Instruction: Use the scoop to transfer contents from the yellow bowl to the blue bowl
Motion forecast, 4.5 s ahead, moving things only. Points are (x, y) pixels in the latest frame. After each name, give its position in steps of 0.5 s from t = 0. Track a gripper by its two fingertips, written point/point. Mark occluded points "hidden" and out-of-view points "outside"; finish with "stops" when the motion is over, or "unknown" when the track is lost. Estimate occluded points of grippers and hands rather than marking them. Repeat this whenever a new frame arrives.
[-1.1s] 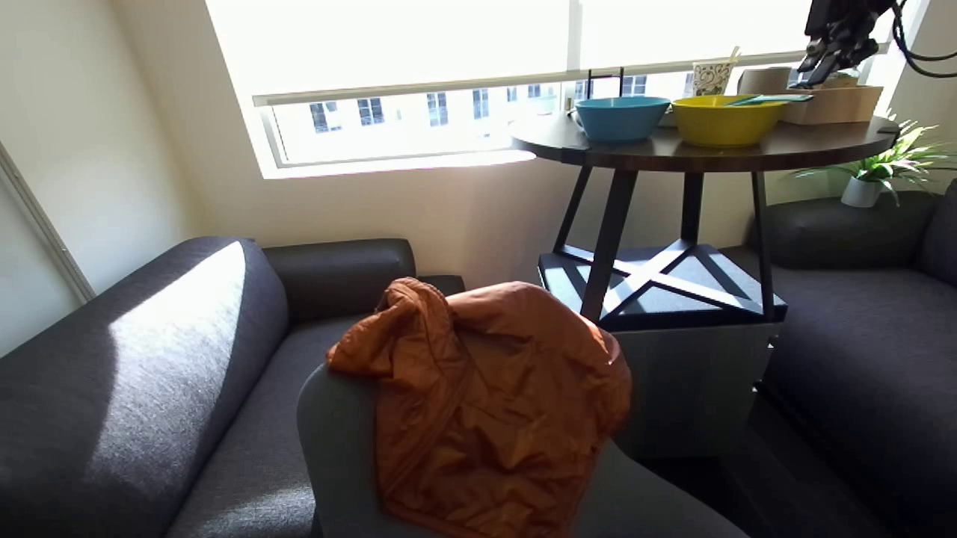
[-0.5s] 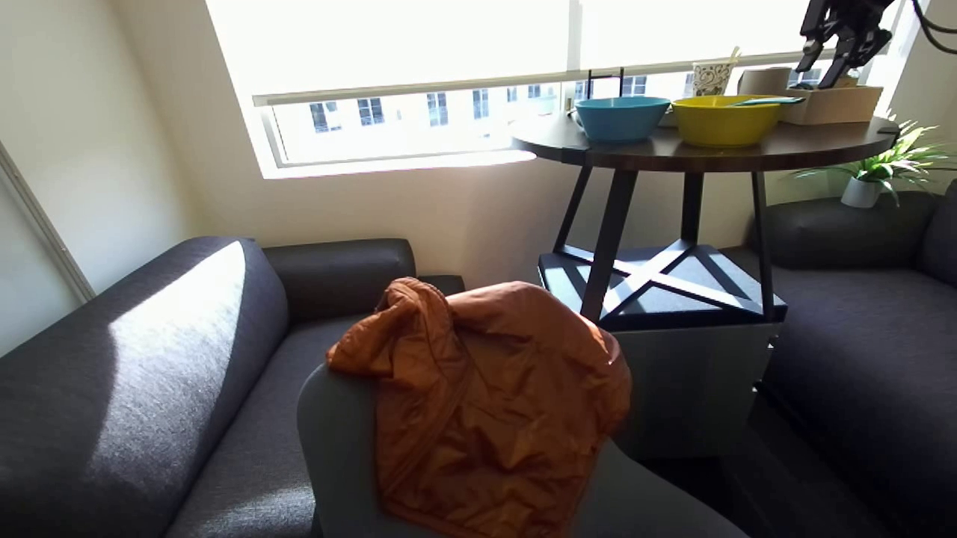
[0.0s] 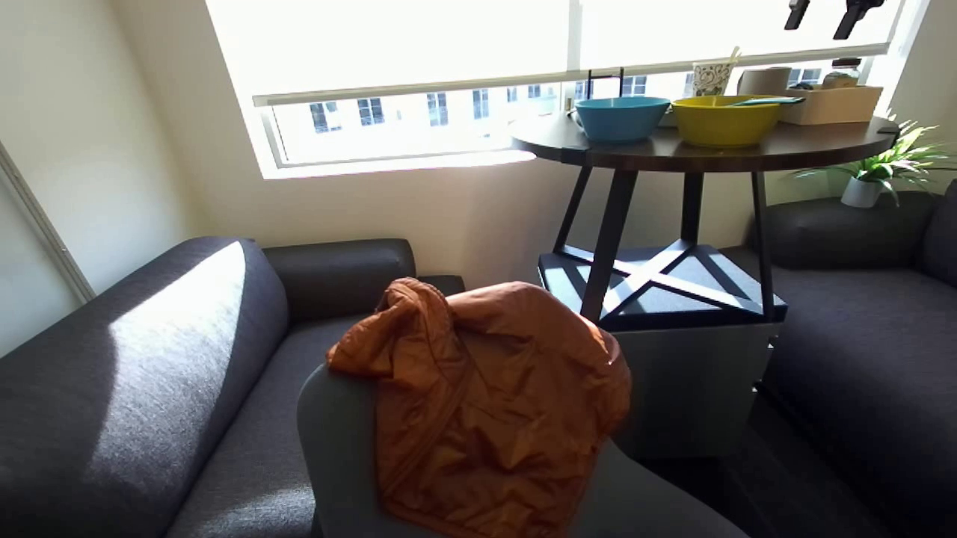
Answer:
gripper: (837, 39)/(792, 30) (819, 48)/(773, 49) (816, 62)/(771, 64) (816, 87)/(770, 90) (818, 97)/(771, 104) (822, 96)/(774, 105) (836, 89)/(786, 104) (841, 87)/(789, 107) (828, 89)/(778, 104) (850, 28)/(797, 33)

